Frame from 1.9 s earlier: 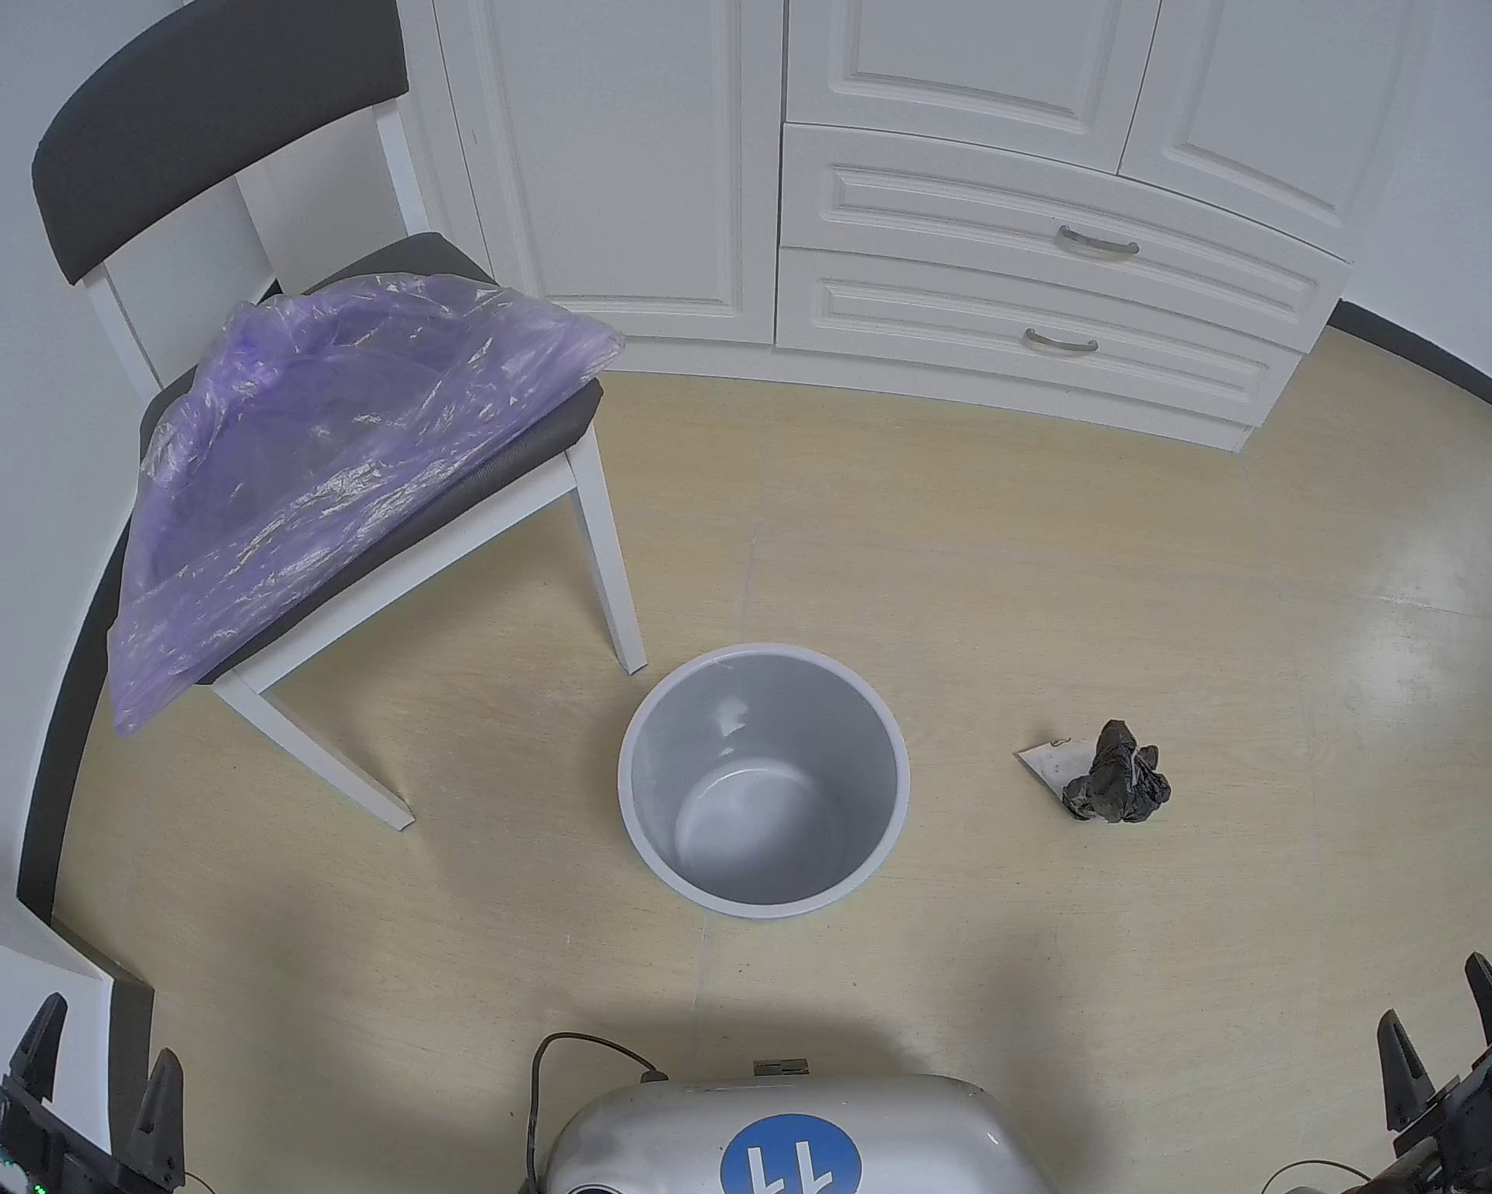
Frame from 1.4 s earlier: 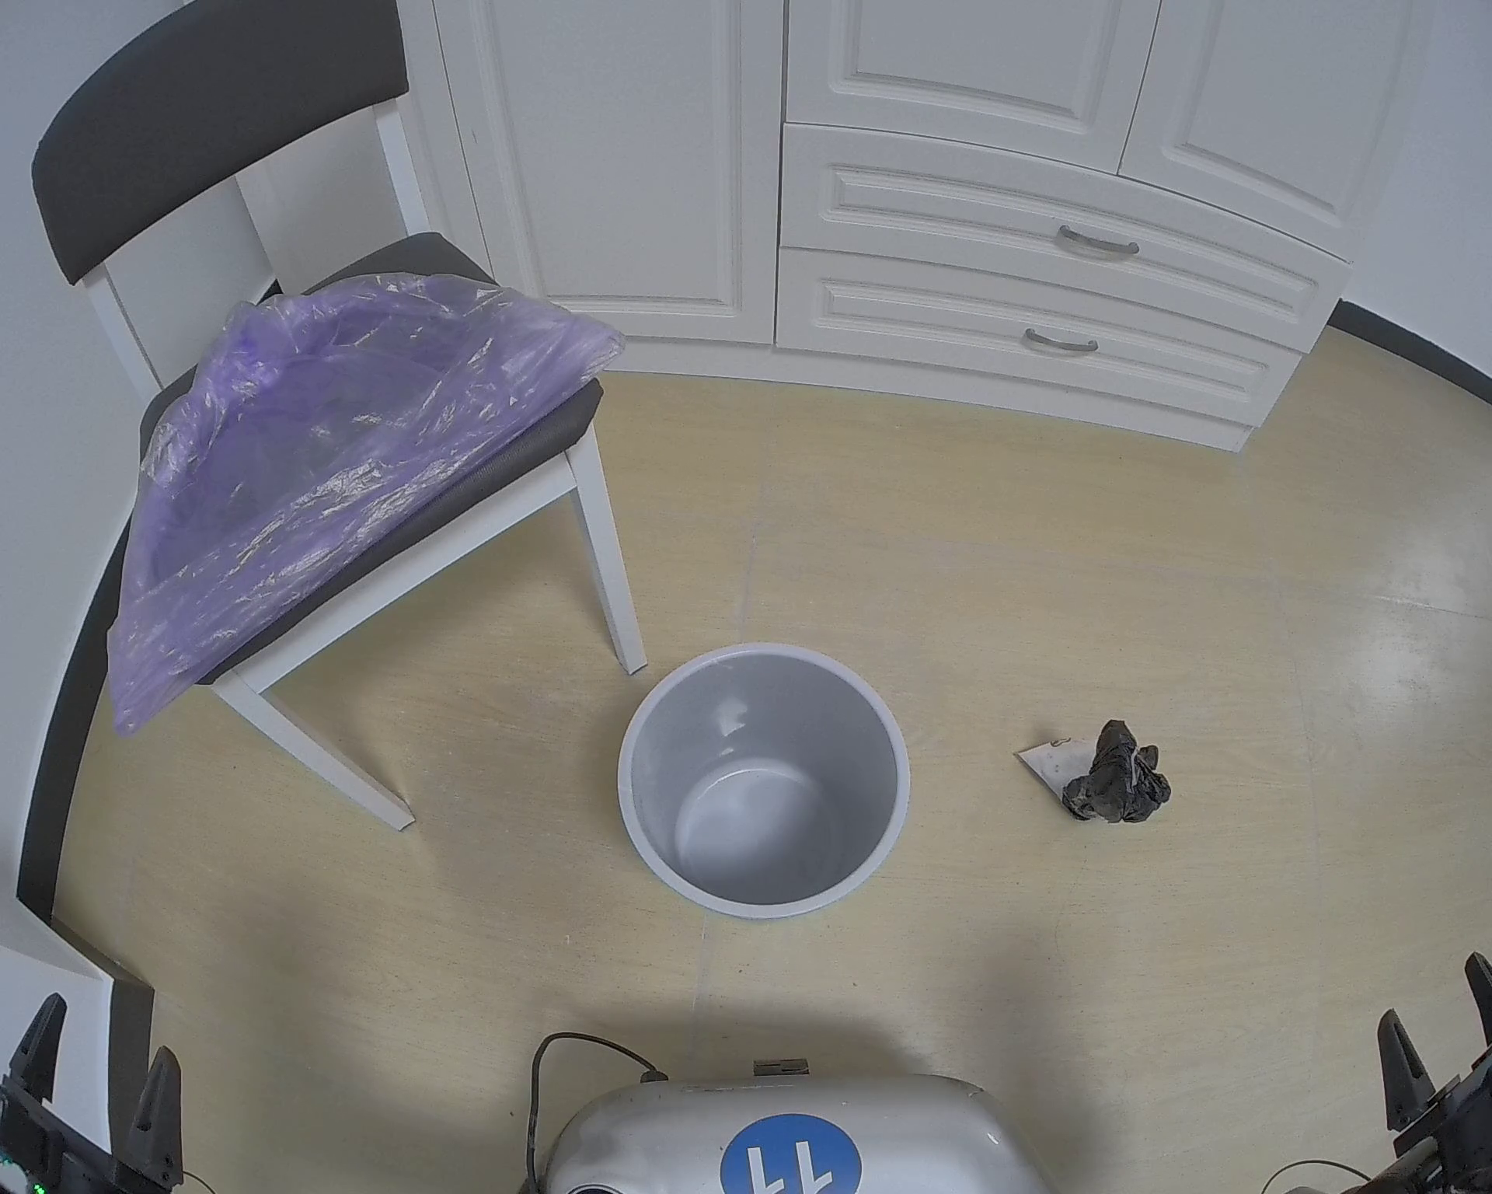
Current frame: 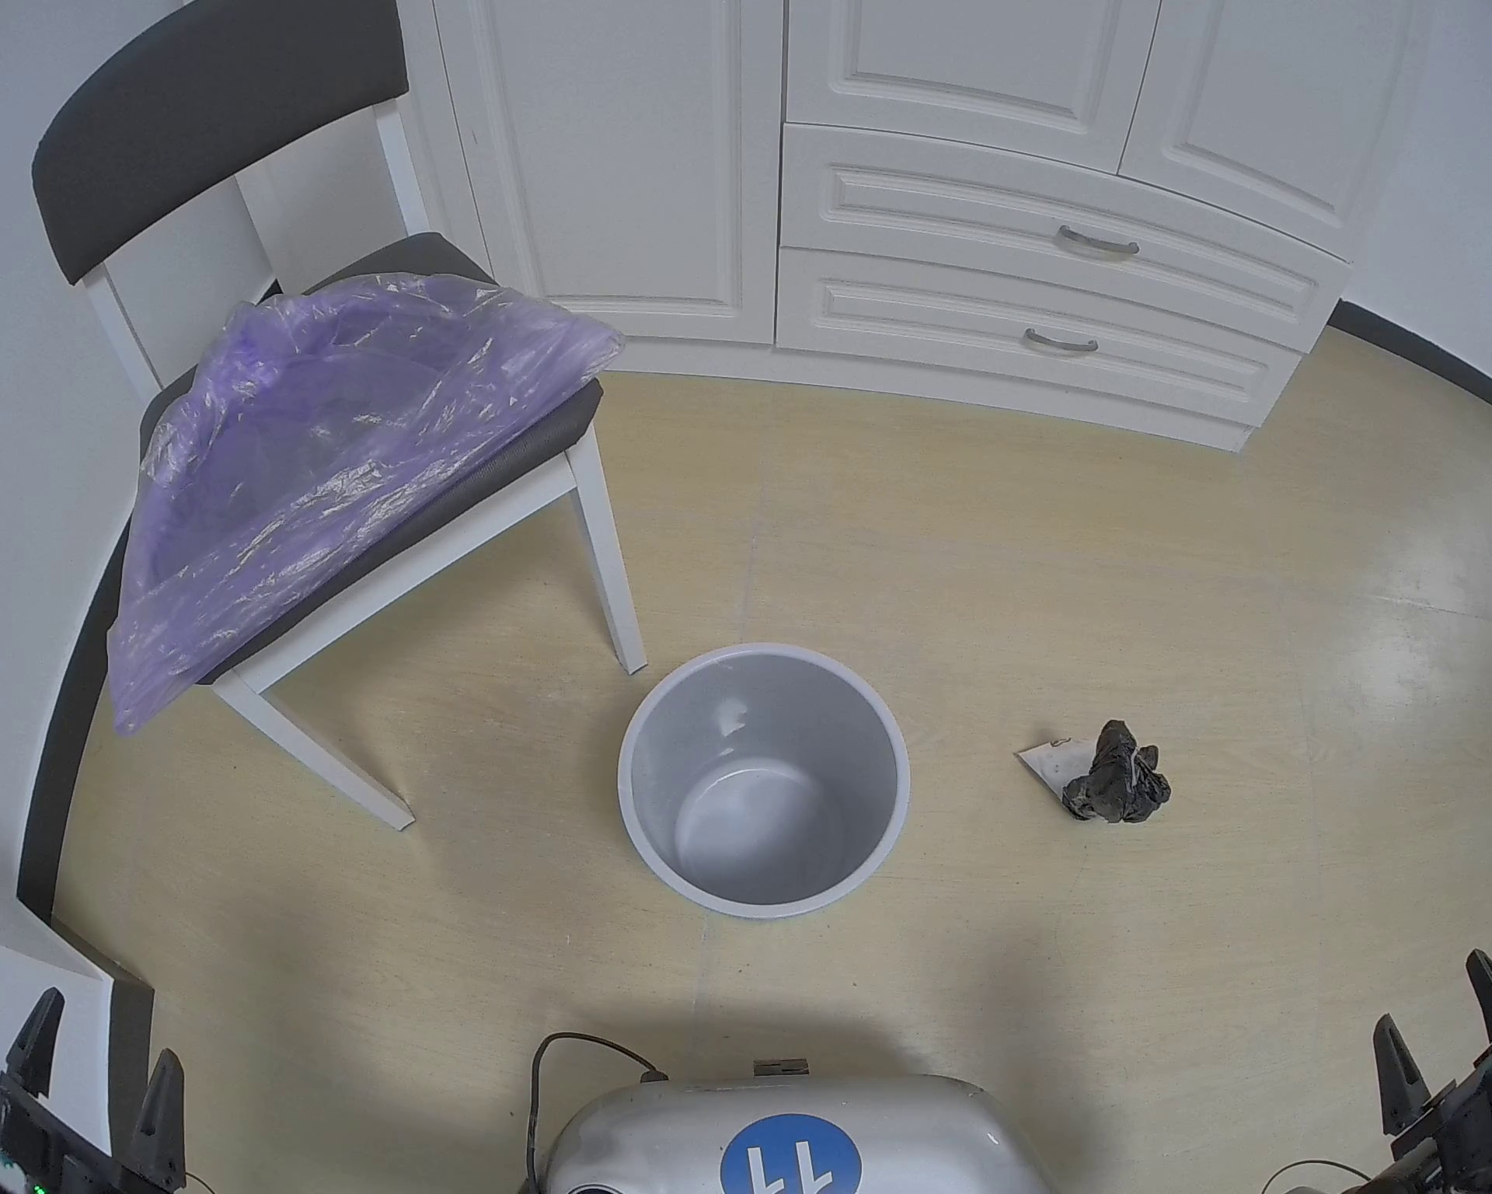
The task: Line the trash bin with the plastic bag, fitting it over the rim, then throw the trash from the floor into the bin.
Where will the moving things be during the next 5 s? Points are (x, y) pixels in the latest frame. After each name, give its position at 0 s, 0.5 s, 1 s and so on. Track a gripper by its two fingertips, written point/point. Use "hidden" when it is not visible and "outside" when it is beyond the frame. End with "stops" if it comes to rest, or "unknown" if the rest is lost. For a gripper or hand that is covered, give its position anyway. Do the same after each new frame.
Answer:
robot's left gripper: (59, 995)/(168, 1051) (11, 951)/(81, 982) (40, 990)/(140, 1038) (76, 1027)/(185, 1100) (93, 910)/(201, 965) (86, 809)/(199, 873) (49, 740)/(164, 811) (1, 759)/(113, 825) (17, 734)/(125, 793) (53, 709)/(154, 751) (62, 648)/(159, 664)
robot's right gripper: (1385, 1021)/(1470, 959) (1438, 974)/outside (1451, 965)/outside (1398, 1005)/(1479, 935) (1391, 838)/(1474, 773) (1374, 747)/(1460, 672) (1352, 691)/(1435, 614) (1294, 484)/(1392, 492) (1183, 511)/(1300, 510) (1076, 497)/(1207, 503) (1017, 529)/(1158, 532)

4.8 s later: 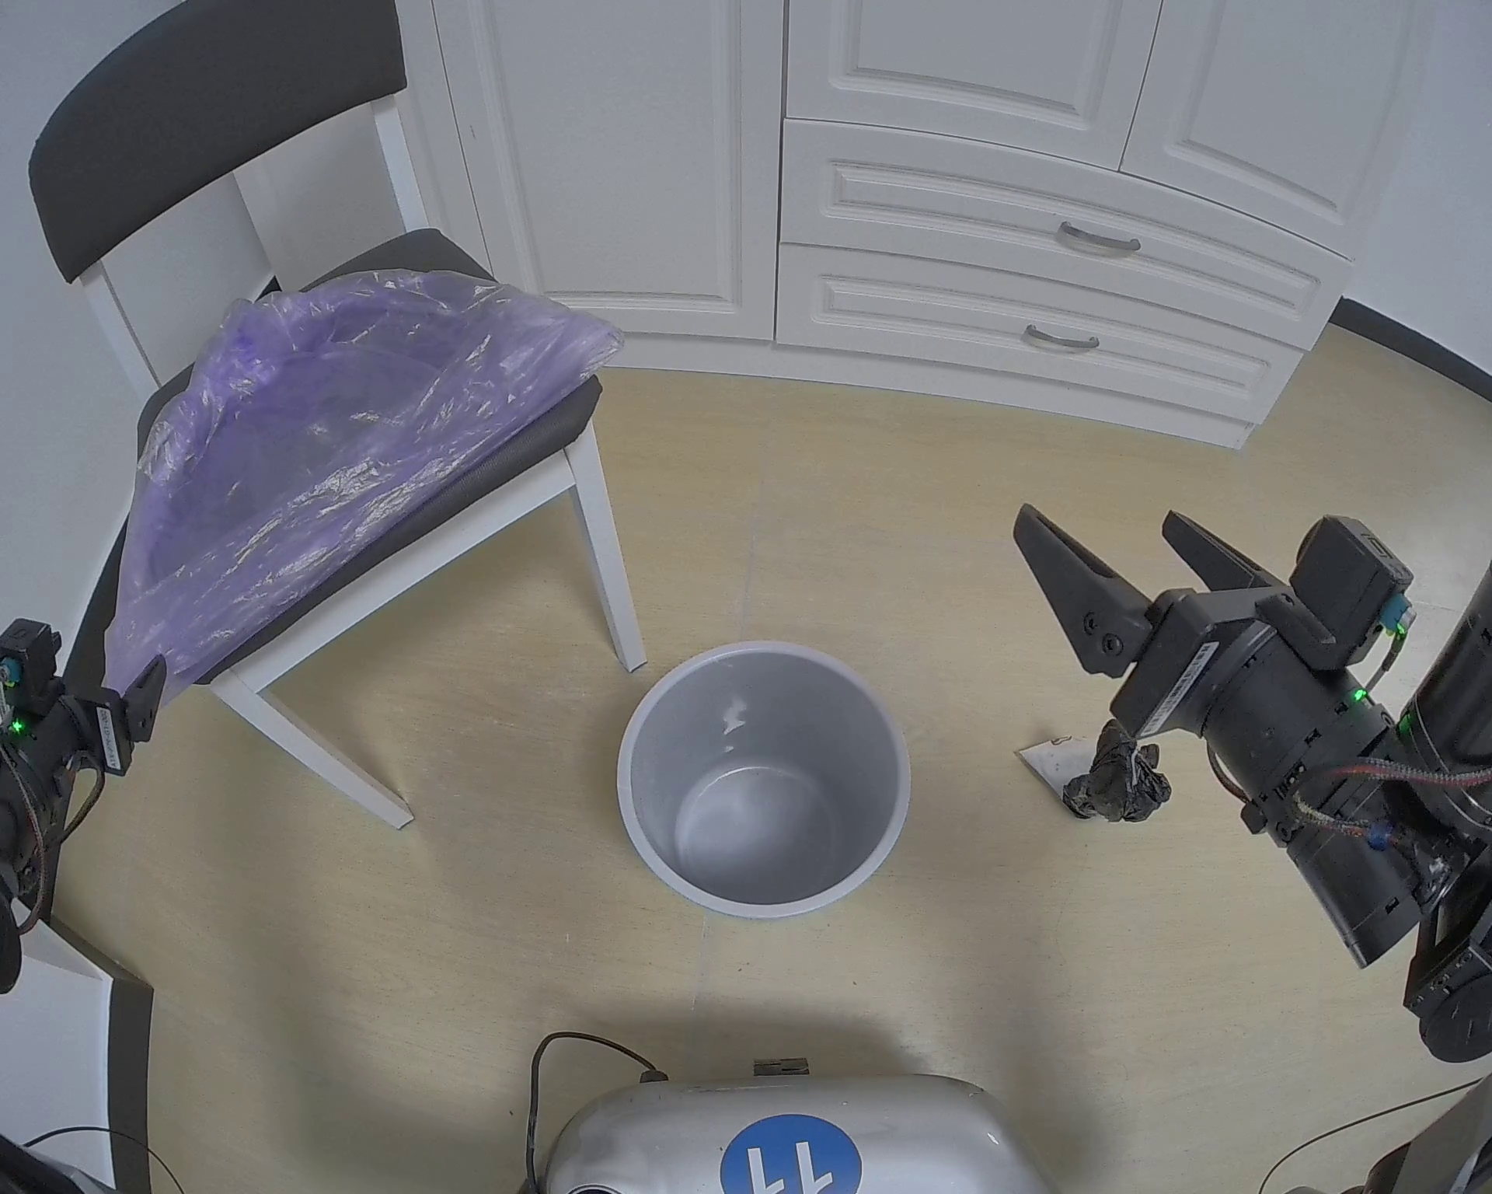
robot's left gripper: (56, 644)/(155, 663) (58, 660)/(155, 676) (69, 680)/(166, 700) (70, 679)/(164, 691) (47, 651)/(141, 660) (63, 668)/(156, 677) (67, 651)/(158, 657) (22, 599)/(118, 602) outside/(93, 581) (40, 572)/(46, 572) (45, 572)/(50, 572)
robot's right gripper: (1029, 519)/(1169, 524) (1013, 540)/(1156, 539) (991, 586)/(1136, 574) (992, 589)/(1137, 576) (1003, 574)/(1147, 565) (1007, 576)/(1151, 566) (1011, 573)/(1154, 563) (1014, 568)/(1157, 560) (1010, 571)/(1153, 561) (1010, 573)/(1154, 562) (1027, 590)/(1169, 579)

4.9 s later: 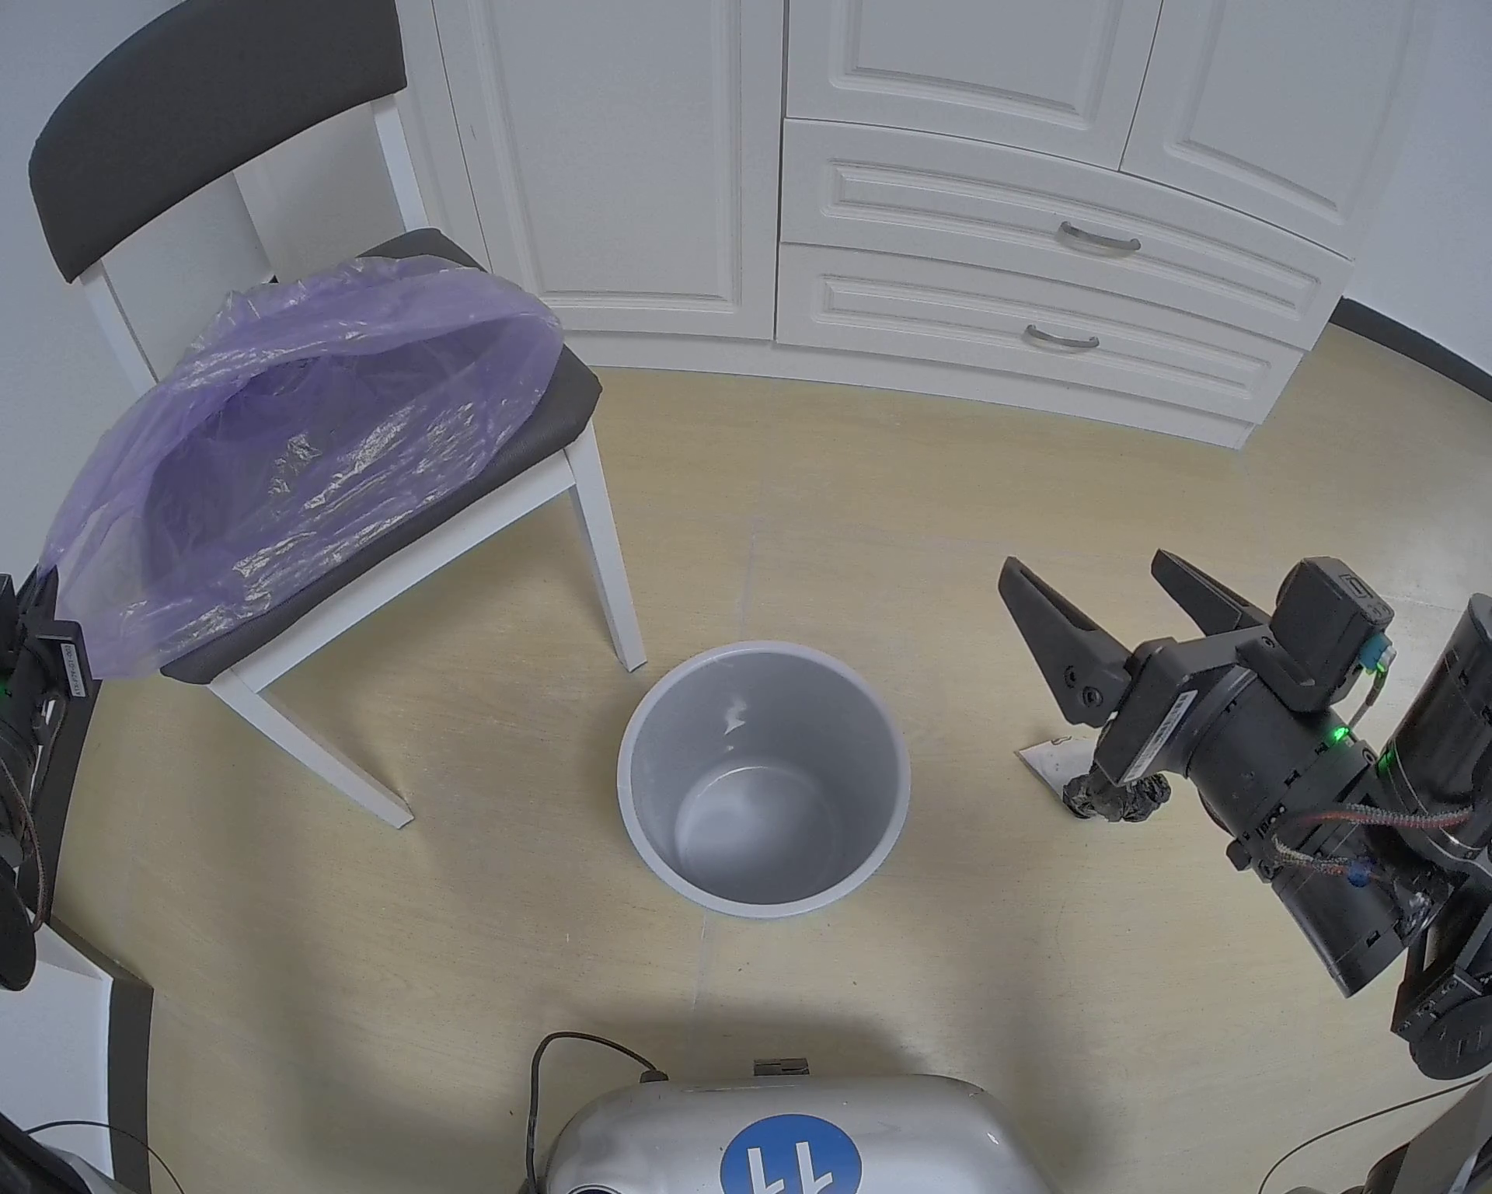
purple plastic bag: (303, 445) (303, 445) (307, 449) (311, 452) (320, 454) (331, 462) (345, 476) (353, 497) (350, 527) (352, 571) (336, 613)
robot's left gripper: (43, 574)/(48, 574) (41, 570)/(46, 570) (32, 552)/(38, 551) (32, 526)/(37, 525) (63, 512)/(69, 511) (83, 482)/(88, 482) (99, 440)/(106, 439) (128, 441)/(134, 441) (127, 421)/(134, 420) (132, 429)/(139, 430) (150, 441)/(156, 443)
robot's right gripper: (1015, 572)/(1159, 563) (1042, 577)/(1186, 569) (1049, 571)/(1193, 561) (1047, 550)/(1193, 543) (1032, 522)/(1178, 525) (950, 557)/(1103, 559) (864, 631)/(1023, 621) (832, 687)/(993, 664) (804, 741)/(965, 710) (758, 812)/(915, 776) (703, 903)/(852, 861)

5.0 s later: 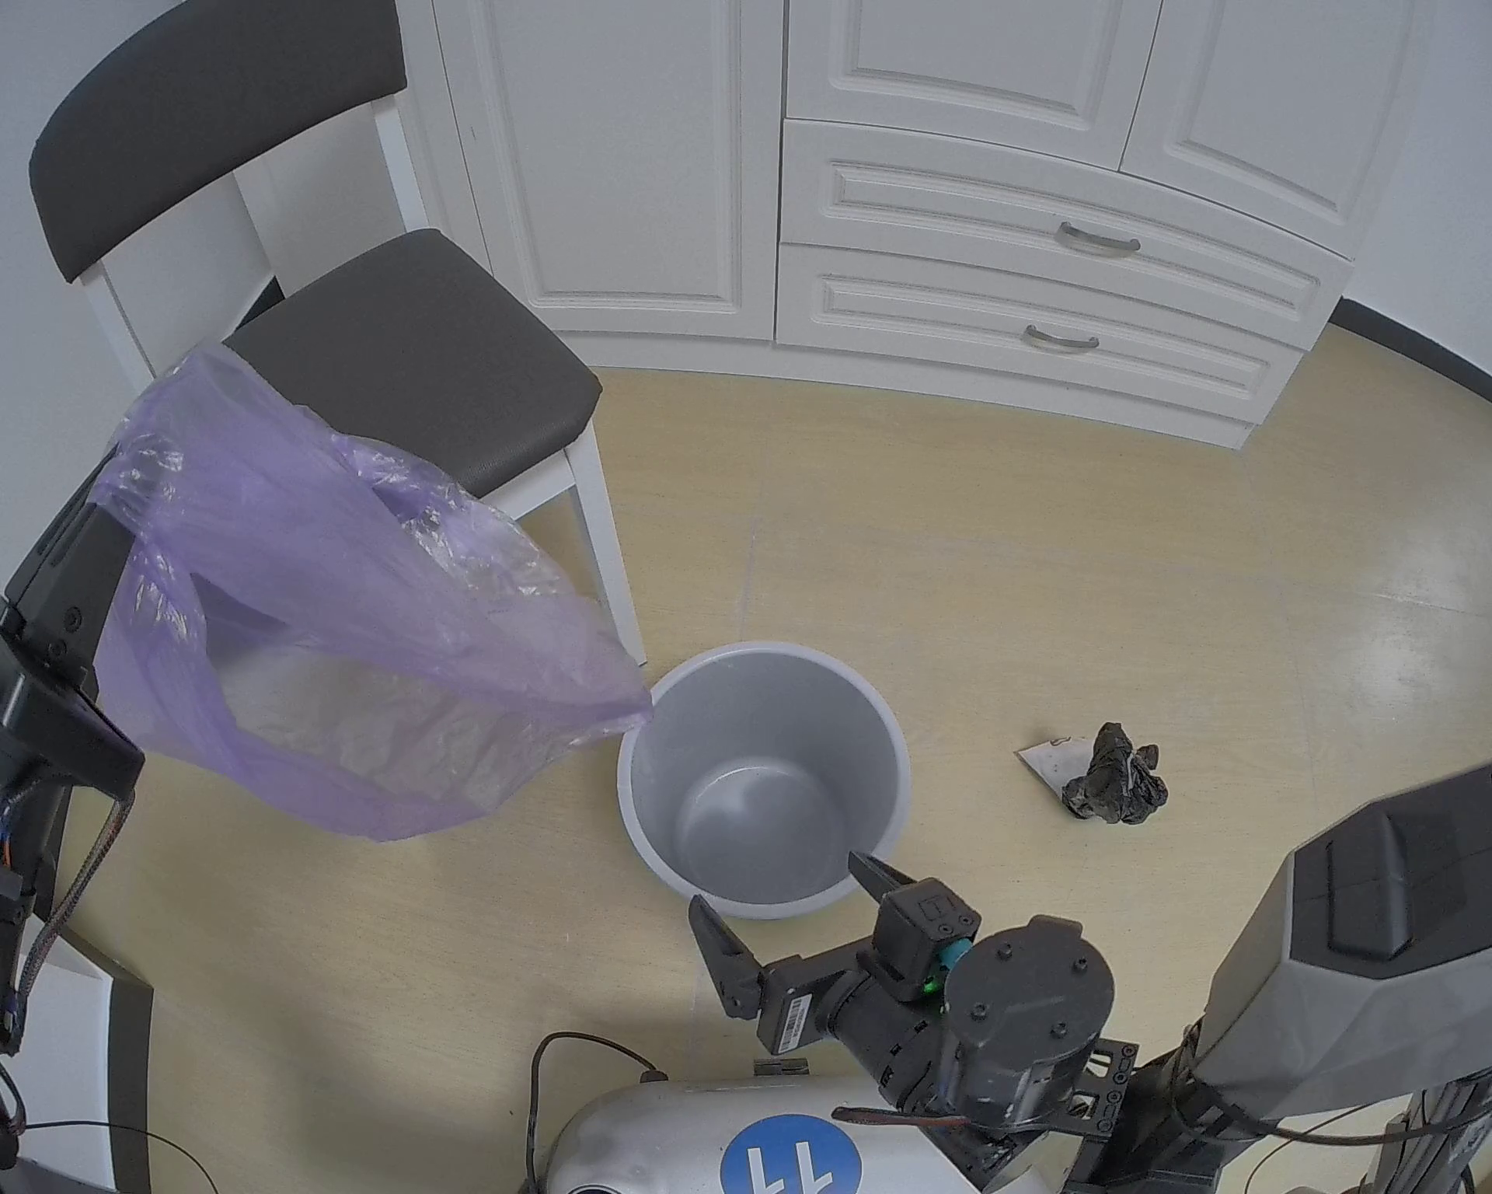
purple plastic bag: (336, 613) (334, 621) (333, 629) (331, 637) (329, 646) (329, 646) (339, 646) (345, 644) (380, 651) (501, 674) (663, 717)
robot's left gripper: (150, 441)/(156, 443) (157, 444)/(164, 446) (159, 448)/(166, 450) (154, 446)/(161, 448) (155, 444)/(161, 445) (139, 415)/(145, 416) (141, 419)/(147, 419) (141, 421)/(148, 421) (150, 437)/(156, 437) (232, 552)/(240, 555) (319, 677)/(328, 682)
robot's right gripper: (703, 903)/(852, 861) (611, 1018)/(755, 961) (539, 942)/(683, 909) (538, 857)/(678, 849) (555, 791)/(687, 803) (587, 757)/(714, 777) (606, 729)/(732, 752) (614, 718)/(740, 743) (697, 709)/(703, 710) (809, 594)/(816, 595) (1051, 520)/(1058, 521)

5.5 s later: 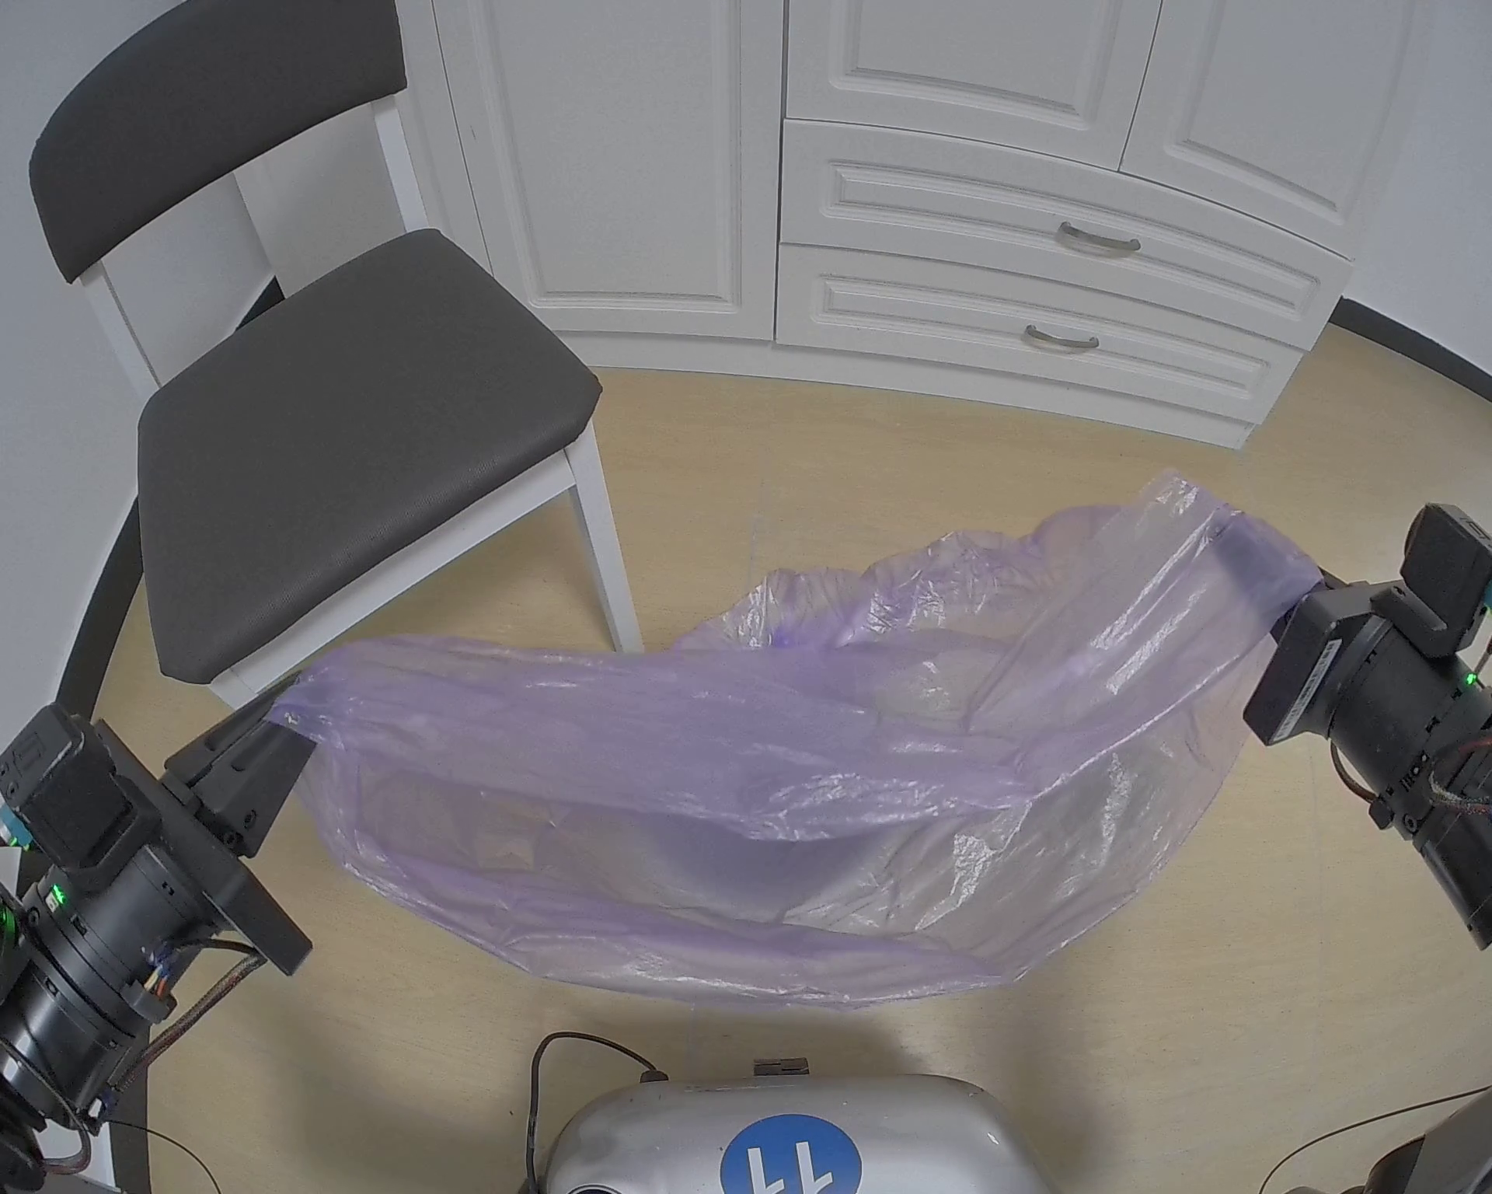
purple plastic bag: (825, 760) (788, 751) (786, 777) (786, 798) (783, 815) (781, 833) (815, 821) (811, 805) (776, 774) (783, 782) (790, 790)
robot's left gripper: (318, 683)/(327, 688) (264, 645)/(272, 649) (276, 689)/(284, 693) (300, 723)/(307, 727) (279, 754)/(284, 759) (289, 697)/(295, 703) (465, 655)/(471, 661) (562, 606)/(571, 610) (638, 554)/(648, 555) (745, 615)/(754, 615) (770, 648)/(777, 647)
robot's right gripper: (1221, 532)/(1228, 532) (1210, 574)/(1217, 573) (1218, 624)/(1225, 622) (1227, 702)/(1234, 698) (1234, 745)/(1240, 739) (1242, 701)/(1247, 695) (1151, 719)/(1157, 713) (1034, 686)/(1042, 681) (897, 701)/(906, 697) (898, 692)/(906, 690) (905, 680)/(912, 680)

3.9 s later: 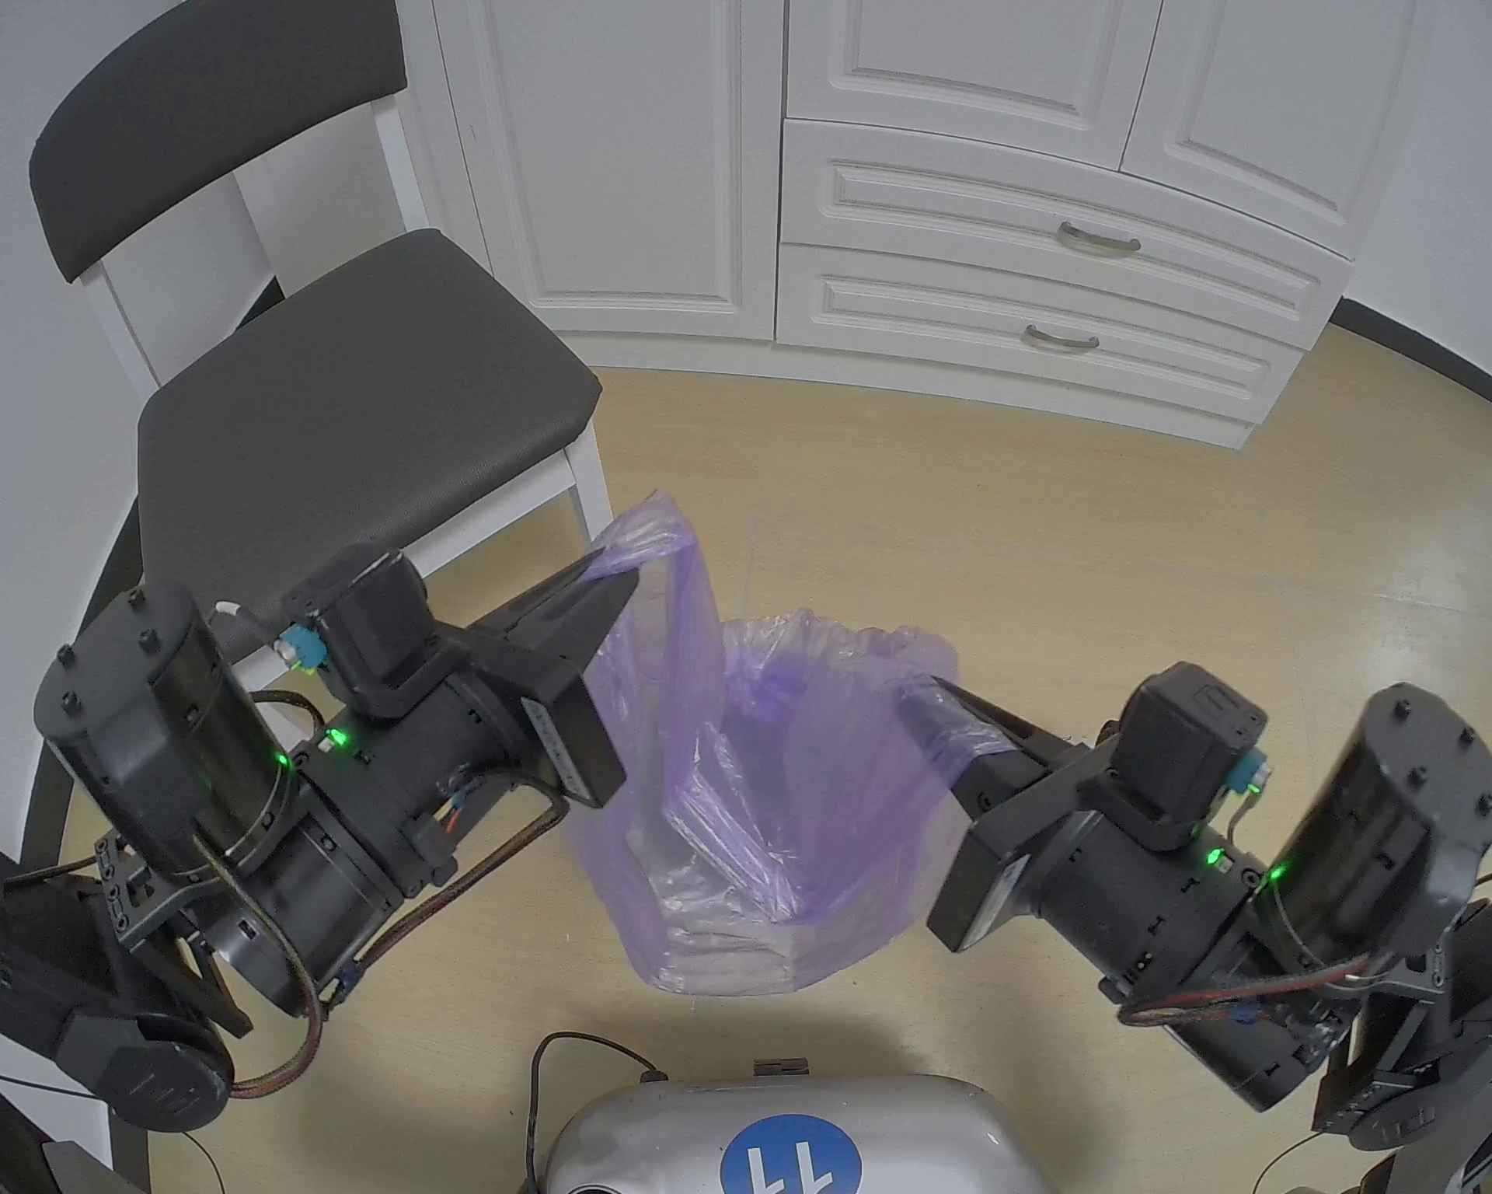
purple plastic bag: (774, 772) (782, 780) (789, 789) (795, 796) (797, 799) (782, 804) (758, 792) (757, 792) (765, 800) (774, 798) (788, 814)
robot's left gripper: (617, 562)/(627, 564) (730, 599)/(739, 600) (777, 651)/(785, 651) (752, 673)/(759, 671) (804, 685)/(811, 684) (752, 684)/(757, 682) (710, 639)/(715, 636) (674, 634)/(680, 632) (612, 684)/(619, 684) (540, 702)/(547, 704) (538, 713)/(544, 715)
robot's right gripper: (908, 696)/(917, 692) (894, 691)/(903, 688) (911, 681)/(918, 680) (902, 693)/(908, 693) (822, 673)/(829, 673) (755, 771)/(761, 771) (740, 772)/(745, 772) (802, 709)/(808, 709) (902, 673)/(908, 672) (999, 685)/(1005, 683) (1064, 746)/(1070, 743)

